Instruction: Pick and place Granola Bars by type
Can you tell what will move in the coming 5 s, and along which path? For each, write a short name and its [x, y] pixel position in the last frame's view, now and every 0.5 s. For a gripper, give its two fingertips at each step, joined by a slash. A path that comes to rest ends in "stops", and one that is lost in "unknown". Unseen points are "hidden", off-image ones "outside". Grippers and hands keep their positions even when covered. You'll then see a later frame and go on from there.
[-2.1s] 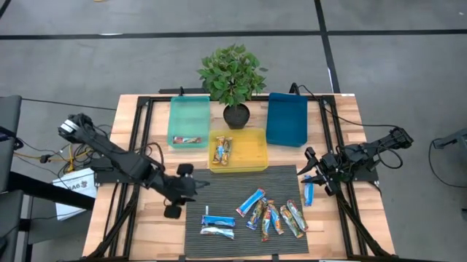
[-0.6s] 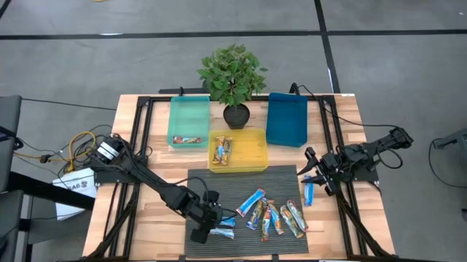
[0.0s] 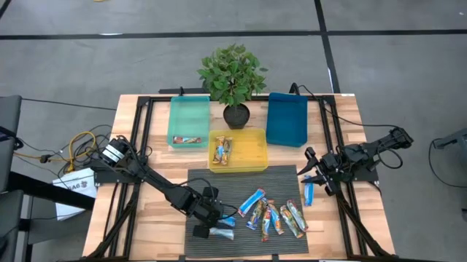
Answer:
light blue granola bar: [218, 221] [218, 220] [240, 201] [263, 166] [271, 153] [275, 146] [278, 140] stops
robot's left gripper: [217, 213]/[215, 220] [216, 217]/[216, 217] [233, 206]/[233, 206] [265, 168]/[265, 168] [274, 149]/[274, 149] [275, 148]/[275, 148] [277, 145]/[277, 146] [277, 144]/[277, 145] [277, 144]/[277, 144] [274, 142]/[275, 145] [270, 137]/[275, 147]
robot's right gripper: [301, 182]/[297, 175] [301, 181]/[297, 175] [301, 182]/[297, 175] [311, 165]/[307, 159] [333, 145]/[326, 141] [301, 142]/[298, 137] [290, 142]/[286, 135] [279, 137]/[277, 129] [278, 134]/[277, 132] [276, 136]/[276, 135] [273, 140]/[273, 140]

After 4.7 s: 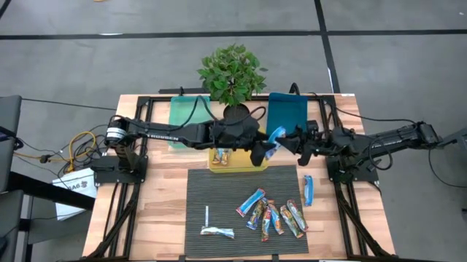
light blue granola bar: [275, 143] [274, 138] [285, 130] [283, 131] [282, 132] [281, 135] [282, 138] stops
robot's left gripper: [271, 138]/[275, 145] [269, 140]/[274, 150] [269, 143]/[274, 152] [269, 143]/[274, 152] [269, 143]/[274, 152] [268, 143]/[273, 153] [267, 144]/[272, 153] [267, 144]/[272, 154] [267, 146]/[272, 155] [265, 152]/[267, 163] [250, 152]/[250, 165]
robot's right gripper: [275, 139]/[275, 138] [274, 136]/[275, 136] [283, 127]/[284, 126] [288, 125]/[288, 124] [284, 130]/[284, 129] [284, 135]/[284, 134] [284, 138]/[284, 134] [282, 136]/[283, 130] [285, 128]/[288, 124] [297, 139]/[302, 137] [306, 161]/[314, 160]

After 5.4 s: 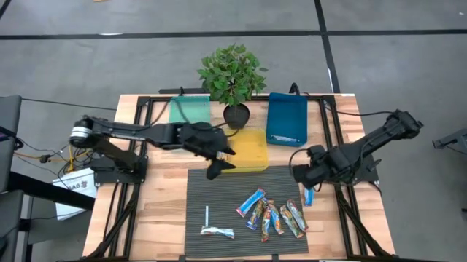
light blue granola bar: [308, 190] [308, 190] [308, 190] [308, 190] [308, 190] [308, 188] [300, 166] [293, 143] [290, 128] [287, 115] [285, 112]
robot's left gripper: [235, 154]/[235, 166] [211, 153]/[212, 165] [208, 160]/[209, 171] [208, 160]/[209, 171] [208, 158]/[209, 170] [208, 157]/[209, 169] [208, 157]/[209, 169] [208, 155]/[210, 166] [207, 154]/[210, 164] [207, 152]/[211, 161] [206, 150]/[211, 158]
robot's right gripper: [307, 173]/[316, 171] [303, 183]/[312, 181] [304, 191]/[313, 190] [306, 191]/[314, 190] [306, 192]/[308, 191] [301, 185]/[303, 185] [291, 167]/[292, 167] [288, 142]/[289, 142] [287, 121]/[287, 121] [282, 117]/[282, 116] [283, 113]/[283, 112]

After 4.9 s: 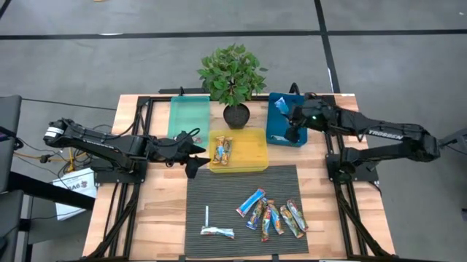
light blue granola bar: [285, 111] [282, 114] [283, 117] [283, 121] [283, 124] [283, 126] [283, 126] hidden hidden [283, 126] [283, 126]
robot's right gripper: [283, 114]/[283, 112] [287, 114]/[287, 112] [285, 120]/[285, 119] [286, 127]/[286, 126] [290, 132]/[290, 131] [285, 133]/[285, 132] [286, 134]/[286, 130] [289, 139]/[290, 135] [283, 144]/[285, 141] [284, 148]/[286, 145] [279, 166]/[280, 162]

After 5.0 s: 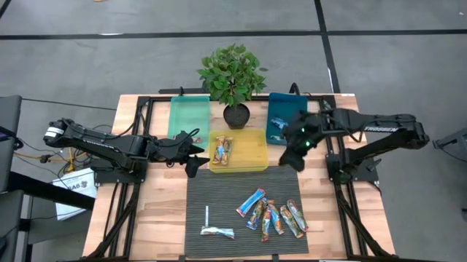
robot's right gripper: [279, 166]/[280, 162] [277, 200]/[276, 196] [277, 220]/[275, 215] [278, 222]/[275, 217] [272, 213]/[268, 209] [266, 212]/[261, 207] [265, 212]/[256, 203] [264, 214]/[257, 207] [262, 210]/[255, 204] stops

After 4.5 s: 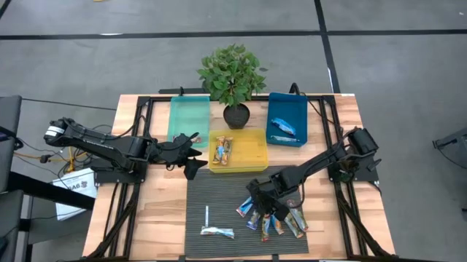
dark blue and gold granola bar: [257, 213] [257, 212] [256, 211] [253, 210] [253, 187] [254, 159] [261, 142] [274, 117] [284, 102] [288, 102] [291, 109]
robot's right gripper: [262, 211]/[256, 205] [261, 211]/[256, 206] [259, 208]/[257, 205] [257, 208]/[255, 206] [252, 194]/[250, 191] [258, 158]/[257, 155] [265, 143]/[265, 140] [276, 121]/[278, 119] [288, 103]/[290, 101] [289, 106]/[291, 104] [292, 114]/[294, 112]

